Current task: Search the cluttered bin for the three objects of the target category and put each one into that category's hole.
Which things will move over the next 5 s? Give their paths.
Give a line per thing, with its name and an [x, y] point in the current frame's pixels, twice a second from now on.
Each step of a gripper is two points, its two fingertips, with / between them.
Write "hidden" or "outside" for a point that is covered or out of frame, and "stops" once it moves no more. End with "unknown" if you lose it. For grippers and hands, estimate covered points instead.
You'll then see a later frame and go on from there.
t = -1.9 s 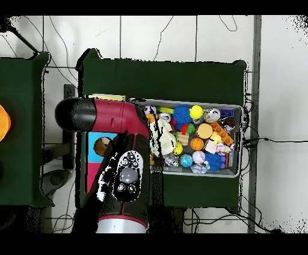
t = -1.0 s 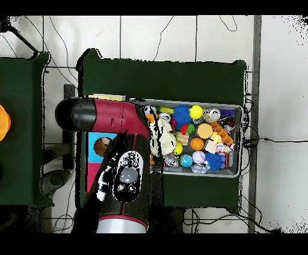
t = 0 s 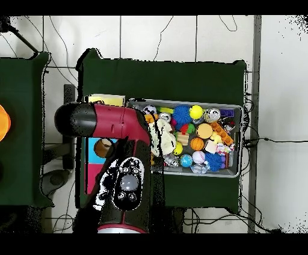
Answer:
yellow, blue and pink sorting box: [104, 145] [104, 146] [105, 145] [106, 144] [106, 143] [106, 142] [106, 141] stops
gripper: [106, 112]/[110, 120] [105, 112]/[110, 120] [106, 111]/[110, 119] [107, 109]/[112, 117] [107, 108]/[112, 116] [108, 108]/[112, 115] [108, 106]/[112, 113] [114, 110]/[114, 110] [115, 109]/[115, 109] stops

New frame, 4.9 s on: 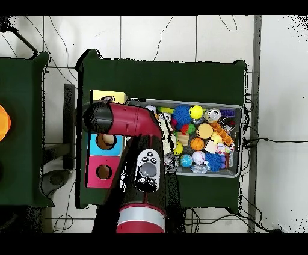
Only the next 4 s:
gripper: [116, 109]/[116, 109] [119, 108]/[119, 108] [120, 104]/[120, 104] [123, 103]/[123, 103] [123, 114]/[123, 114] [119, 127]/[119, 127] [110, 132]/[110, 132] [111, 129]/[111, 129] [119, 125]/[119, 125]

